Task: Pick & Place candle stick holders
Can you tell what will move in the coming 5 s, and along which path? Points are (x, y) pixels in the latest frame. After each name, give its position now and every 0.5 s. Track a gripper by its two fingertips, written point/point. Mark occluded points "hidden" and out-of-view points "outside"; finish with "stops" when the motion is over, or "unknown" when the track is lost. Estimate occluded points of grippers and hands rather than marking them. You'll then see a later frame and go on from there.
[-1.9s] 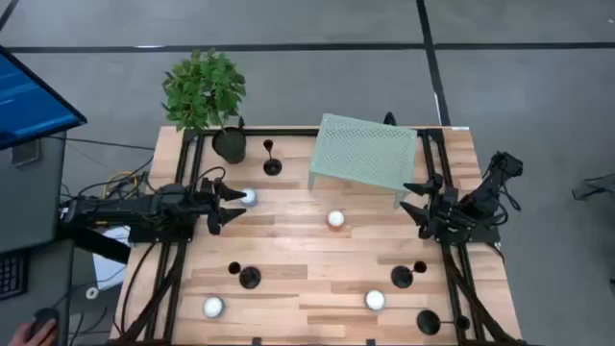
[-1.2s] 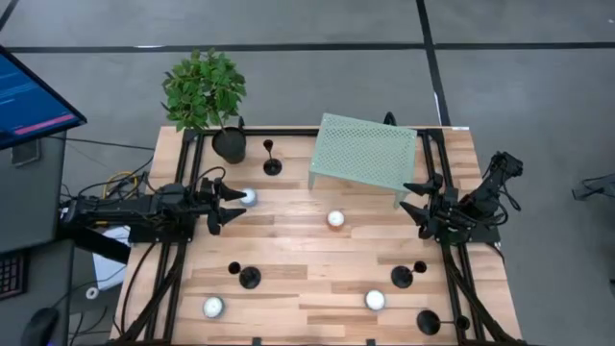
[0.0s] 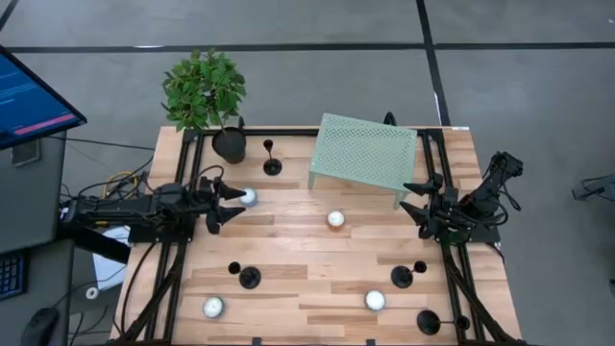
left gripper: (247, 193)/(246, 209) (246, 189)/(245, 205) (239, 182)/(234, 196) (239, 173)/(233, 187) (242, 163)/(238, 177) (249, 157)/(246, 170) (255, 150)/(253, 164) (269, 154)/(267, 169) (281, 160)/(280, 175) (284, 155)/(283, 172) (285, 152)/(284, 169)
right gripper: (403, 185)/(399, 203) (403, 185)/(399, 203) (403, 185)/(402, 199) (413, 170)/(413, 185) (431, 146)/(429, 164) (441, 159)/(443, 180) (451, 173)/(457, 196) (458, 161)/(459, 190) (462, 159)/(460, 193) (462, 194)/(471, 227) (464, 190)/(466, 221)

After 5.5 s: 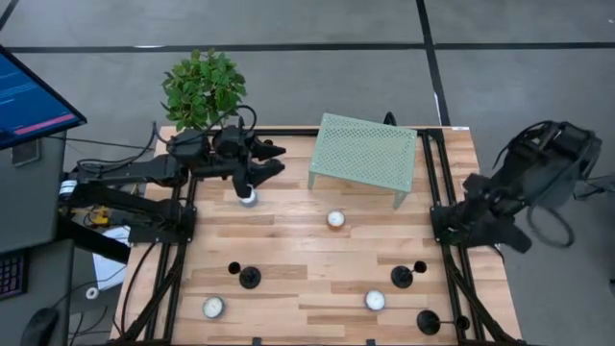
tall black candlestick holder: (441, 322) (441, 322) (441, 322) (441, 322) (441, 322) (441, 322) (441, 322) (441, 322) (441, 322) (440, 319) (425, 325)
right gripper: (465, 186)/(461, 215) (455, 234)/(464, 254) (458, 271)/(478, 280) (459, 291)/(482, 295) (456, 307)/(480, 309) (454, 317)/(477, 320) (452, 321)/(475, 324) (456, 322)/(469, 324) (459, 322)/(466, 324) (458, 310)/(465, 313) (448, 302)/(455, 307)

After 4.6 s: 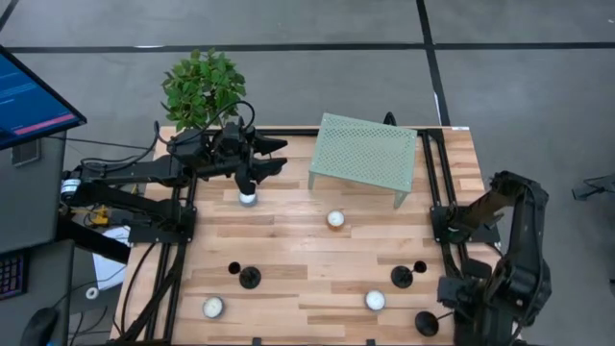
tall black candlestick holder: (440, 318) (422, 327) (386, 264) (358, 195) (348, 141) (353, 132) (352, 130) (349, 127) stops
left gripper: (287, 142)/(287, 160) (285, 141)/(284, 159) (279, 138)/(277, 156) (276, 136)/(273, 155) (275, 136)/(273, 154) (274, 135)/(272, 153) (278, 134)/(278, 153) (284, 133)/(286, 152) (295, 131)/(299, 150) (313, 126)/(319, 145) (332, 121)/(338, 139)
right gripper: (457, 308)/(464, 310) (446, 301)/(453, 306) (414, 238)/(418, 244) (387, 175)/(389, 181) (373, 124)/(376, 131) (368, 114)/(372, 119) (373, 106)/(374, 116) (381, 99)/(377, 114) (396, 99)/(391, 118) (420, 111)/(420, 133) (445, 124)/(449, 147)

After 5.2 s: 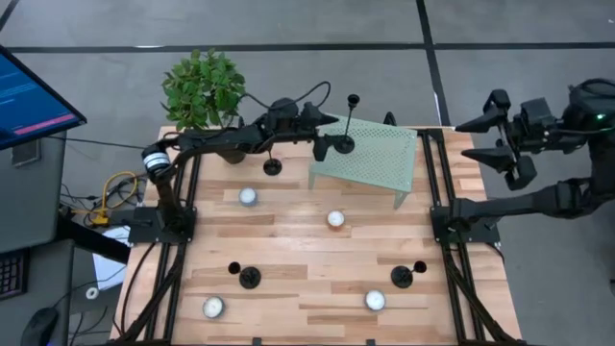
tall black candlestick holder: (347, 126) (347, 126) (347, 126) (345, 122) (337, 101) stops
left gripper: (339, 119)/(346, 137) (342, 121)/(347, 135) (345, 123)/(349, 132) (346, 121)/(348, 126) (338, 103)/(339, 107) (338, 103)/(339, 107) (339, 107)/(340, 111) (339, 106)/(340, 111) (332, 102)/(337, 114) (316, 96)/(325, 114) (291, 115)/(300, 134)
right gripper: (455, 129)/(460, 153) (456, 130)/(462, 154) (457, 131)/(464, 155) (458, 132)/(465, 156) (458, 132)/(463, 156) (457, 130)/(462, 154) (457, 130)/(462, 154) (457, 130)/(462, 154) (455, 129)/(457, 152) (445, 146)/(444, 165) (431, 181)/(430, 196)

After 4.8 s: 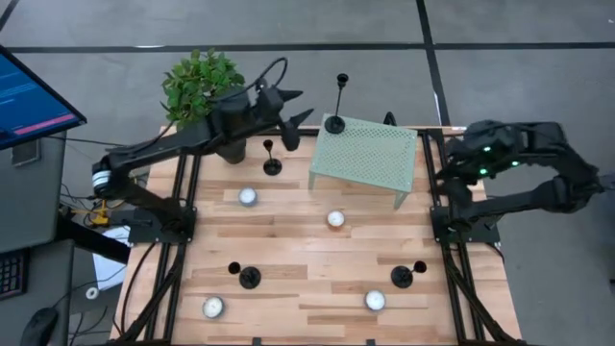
left gripper: (303, 92)/(313, 110) (274, 149)/(282, 169) (252, 198)/(256, 219) (225, 211)/(224, 236) (212, 231)/(209, 256) (219, 239)/(217, 264) (227, 239)/(225, 264) (234, 244)/(232, 269) (237, 248)/(235, 272) (236, 253)/(233, 277) (235, 257)/(233, 280)
right gripper: (435, 176)/(436, 191) (427, 186)/(422, 200) (424, 184)/(419, 198) stops

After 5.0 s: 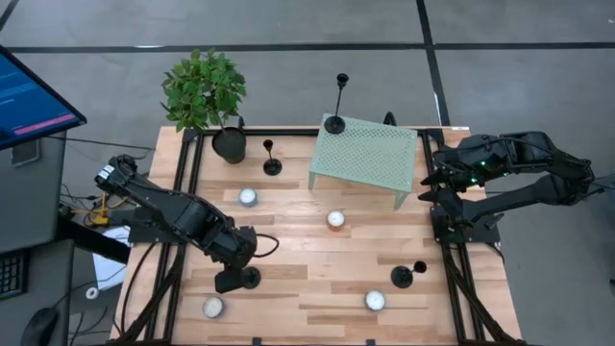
medium black candlestick holder: (244, 274) (244, 274) (244, 274) (247, 271) (272, 246) (305, 207) (322, 180) (338, 152) (343, 143) stops
left gripper: (235, 258)/(233, 280) (235, 261)/(233, 276) (234, 264)/(233, 273) (237, 263)/(235, 269) (256, 235)/(254, 241) (282, 195)/(280, 202) (297, 170)/(296, 177) (311, 145)/(311, 152) (316, 136)/(316, 143) stops
right gripper: (420, 184)/(417, 197) (420, 184)/(417, 197) (420, 184)/(417, 197) (420, 184)/(417, 197) (420, 184)/(417, 197) (412, 176)/(409, 191) (396, 161)/(392, 178) (380, 145)/(376, 165) (366, 140)/(362, 157) (353, 140)/(350, 152) (340, 140)/(338, 148)

